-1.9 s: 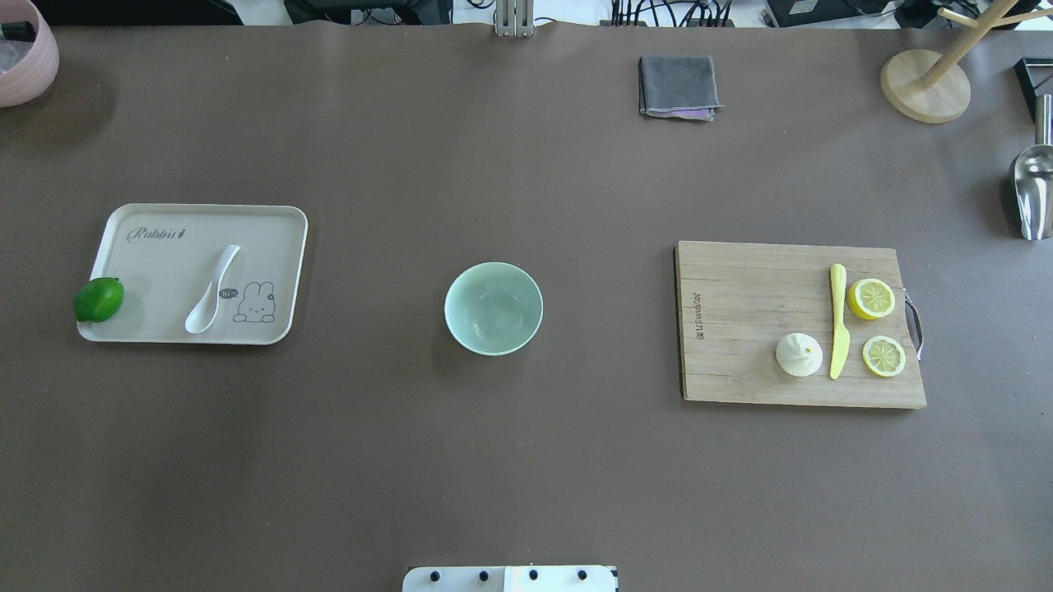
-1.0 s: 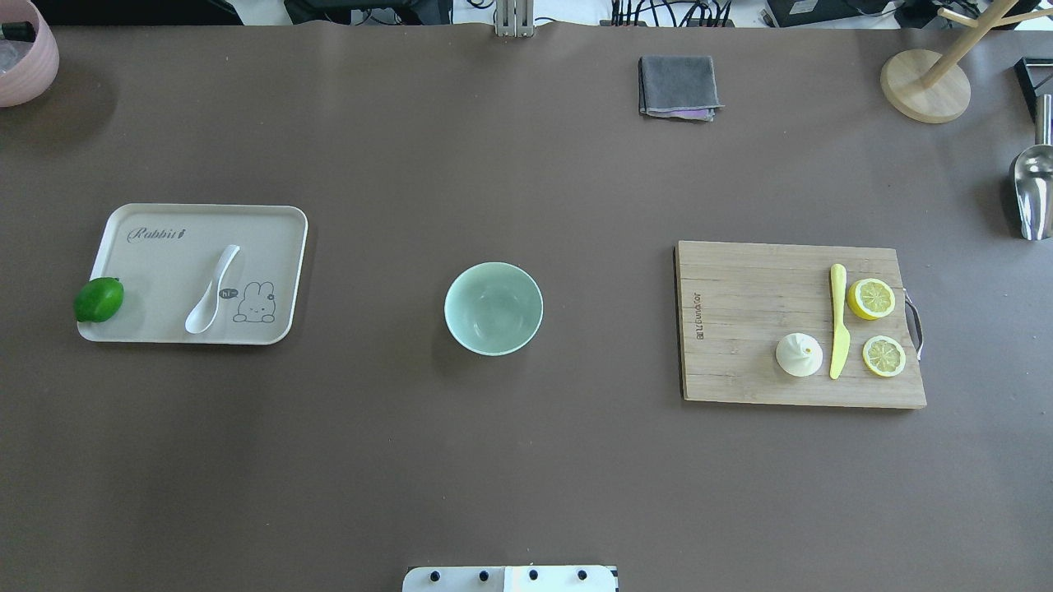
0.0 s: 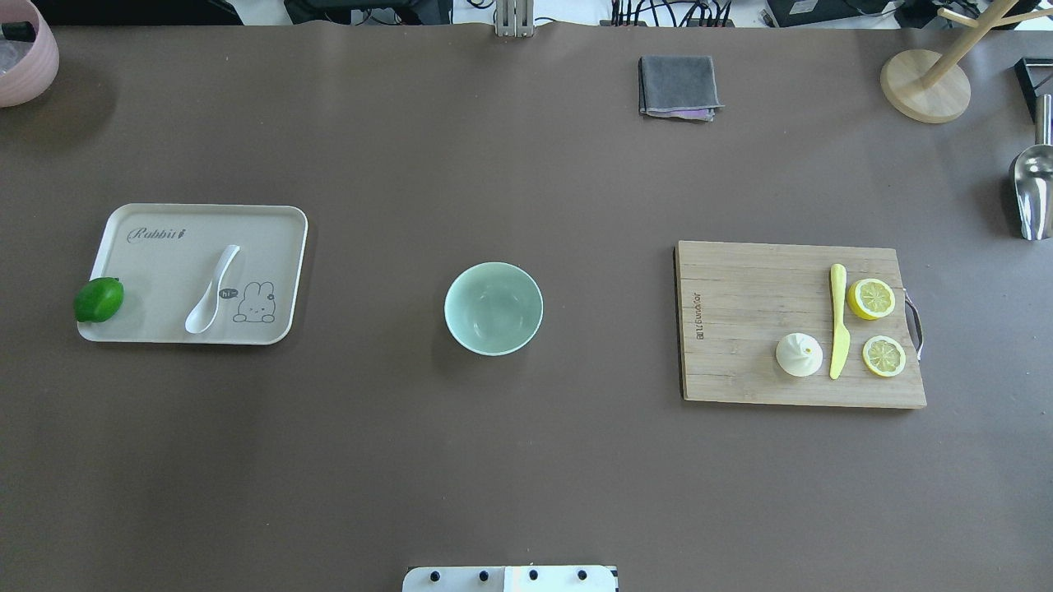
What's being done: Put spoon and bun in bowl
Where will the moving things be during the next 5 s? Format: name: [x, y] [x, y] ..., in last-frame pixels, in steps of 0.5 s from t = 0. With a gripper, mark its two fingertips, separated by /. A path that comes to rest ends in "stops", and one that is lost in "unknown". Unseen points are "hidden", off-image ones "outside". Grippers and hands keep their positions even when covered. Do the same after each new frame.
robot's left gripper: outside outside outside outside outside [72, 199]/[131, 212] [144, 221]/[202, 230] [170, 243]/[227, 254] [188, 263]/[240, 275] [206, 268]/[239, 275] [214, 270]/[221, 271]
robot's right gripper: outside outside outside outside outside outside [1013, 246]/outside [946, 245]/[1007, 246] [907, 251]/[967, 250] [901, 250]/[962, 249] [896, 252]/[956, 251]

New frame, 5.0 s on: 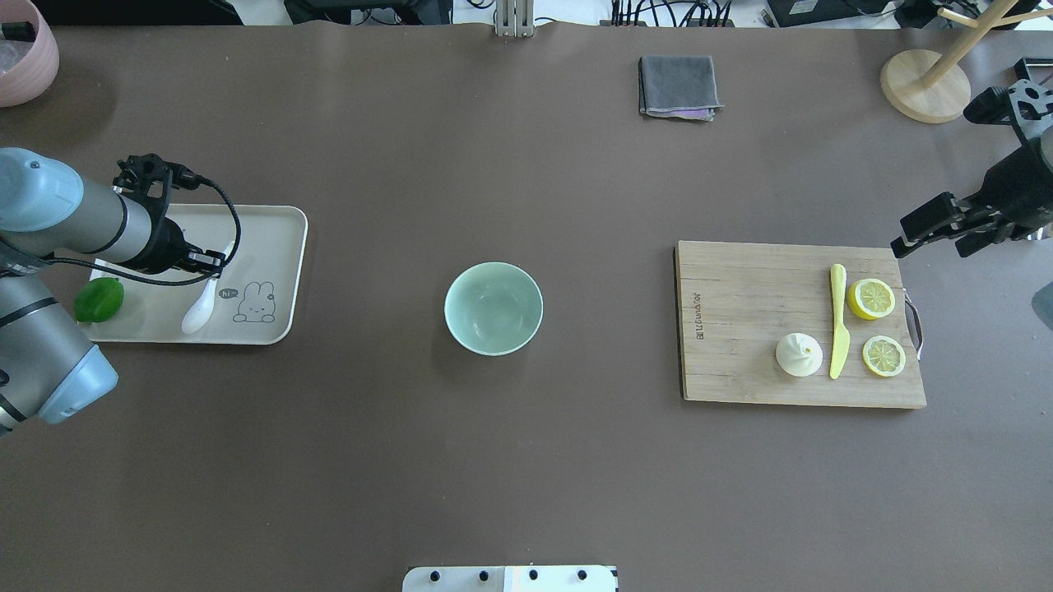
white ceramic spoon: [207, 293] [229, 273] [319, 234] [406, 215] [431, 232] [447, 266] [450, 275] [470, 297] [489, 308] [490, 301] [490, 297]
white steamed bun: [800, 354] [800, 354] [800, 354] [800, 354] [800, 354] [800, 354] [795, 345] [791, 323] [787, 313] [760, 306] [697, 300]
robot's left gripper: [214, 270]/[220, 271] [234, 249]/[238, 250] [324, 203]/[329, 202] [403, 183]/[408, 182] [425, 207]/[430, 205] [438, 236]/[443, 235] [441, 244]/[445, 243] [460, 267]/[465, 266] [479, 279]/[484, 277] [466, 266]/[483, 262] [410, 233]/[470, 223]
robot's right gripper: [896, 252]/[956, 251] [854, 252]/[915, 252] [778, 269]/[840, 268] [768, 313]/[831, 308] [784, 341]/[843, 334] [789, 351]/[825, 346] [796, 340]/[804, 339] [795, 316]/[800, 316] [791, 306]/[796, 306] [775, 302]/[780, 302] [703, 292]/[709, 292]

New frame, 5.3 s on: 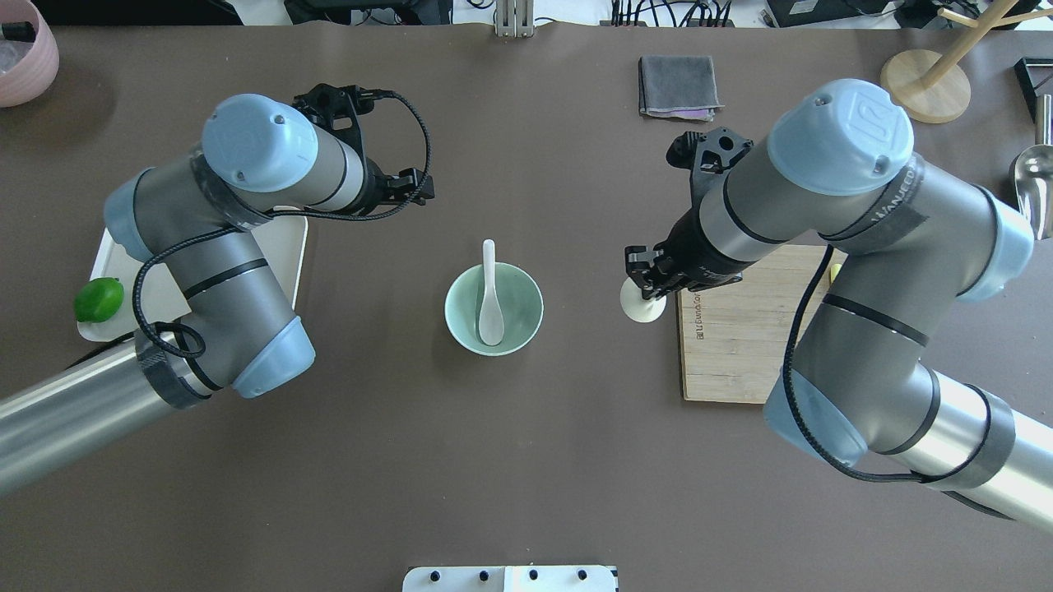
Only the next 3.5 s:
white steamed bun: [643, 298] [559, 289] [522, 298] [514, 318] stops
robot's left gripper: [361, 209]/[421, 200] [232, 159]/[296, 159] [198, 146]/[264, 147] [198, 145]/[264, 149] [177, 171]/[242, 177] [28, 149]/[96, 167] outside outside
robot's right gripper: [649, 291]/[655, 291] [551, 279]/[557, 280] [512, 288]/[517, 288] [493, 288]/[516, 291] [518, 254]/[589, 263] [728, 221]/[798, 215] [942, 224]/[1003, 203] outside

